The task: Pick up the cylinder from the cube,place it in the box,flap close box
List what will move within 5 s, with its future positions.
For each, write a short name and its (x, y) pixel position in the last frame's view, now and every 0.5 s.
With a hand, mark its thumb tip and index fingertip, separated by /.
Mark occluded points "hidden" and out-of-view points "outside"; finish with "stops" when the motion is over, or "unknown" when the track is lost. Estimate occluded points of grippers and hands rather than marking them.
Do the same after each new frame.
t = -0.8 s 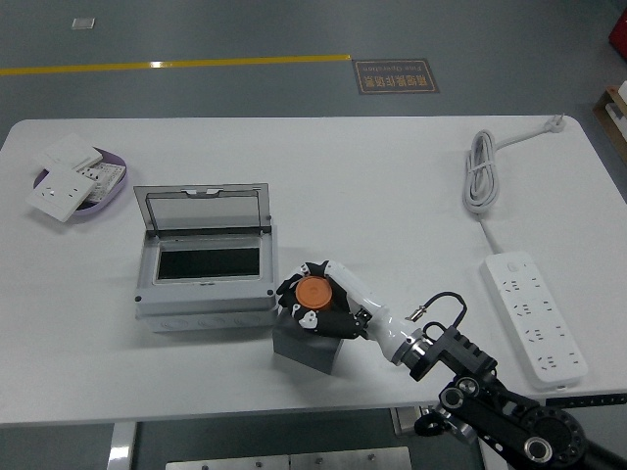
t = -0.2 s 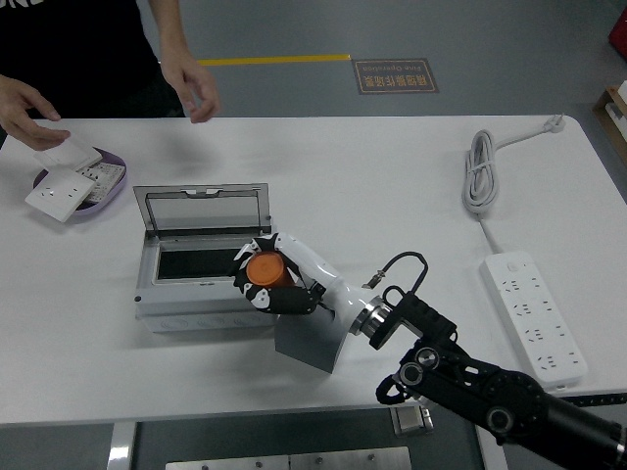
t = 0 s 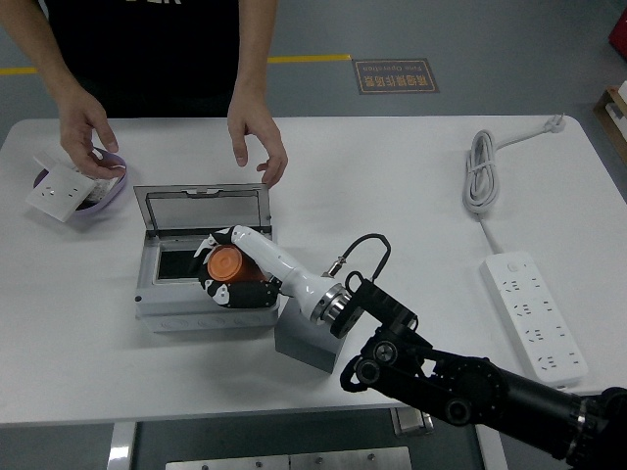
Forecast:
orange cylinder: (232, 265) (236, 242) (237, 246) (224, 256) (215, 263) (217, 261) stops
transparent box lid: (204, 208) (204, 208) (204, 208) (204, 208) (204, 208) (204, 208) (204, 208) (202, 213) (202, 235) (205, 257) (205, 257)
white and black robot hand: (206, 284)/(191, 268) (212, 259)/(199, 246) (212, 264)/(200, 252) (201, 276)/(187, 258) (188, 287)/(177, 247) (153, 259)/(150, 208) (133, 228)/(139, 169) (165, 220)/(172, 164) (182, 271)/(181, 214) (203, 279)/(200, 231) (249, 202)/(249, 174)
human hand on the left: (115, 150)/(122, 173) (169, 185)/(143, 231) (172, 185)/(143, 233) (178, 184)/(143, 232) (178, 185)/(143, 232) (178, 185)/(143, 232) (178, 185)/(143, 232) (178, 187)/(143, 233) (176, 193)/(141, 241) (118, 146)/(97, 190) (34, 66)/(32, 98)
human hand on the right: (242, 164)/(266, 185) (253, 184)/(278, 215) (251, 184)/(276, 218) (253, 184)/(274, 225) (253, 185)/(274, 225) (252, 185)/(274, 225) (252, 184)/(274, 226) (252, 184)/(275, 228) (249, 193)/(277, 229) (210, 170)/(235, 185) (156, 116)/(167, 124)

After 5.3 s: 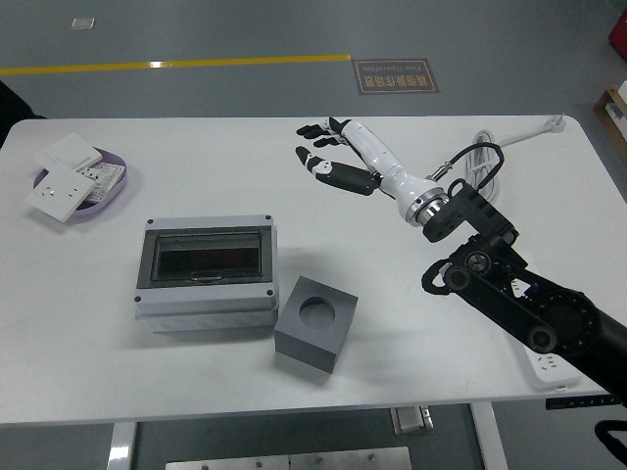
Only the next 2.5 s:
white and black robot hand: (297, 150)/(297, 132) (370, 145)/(368, 132) (396, 163)/(396, 146) (405, 166)/(409, 143) (410, 169)/(415, 145) (411, 169)/(418, 139)

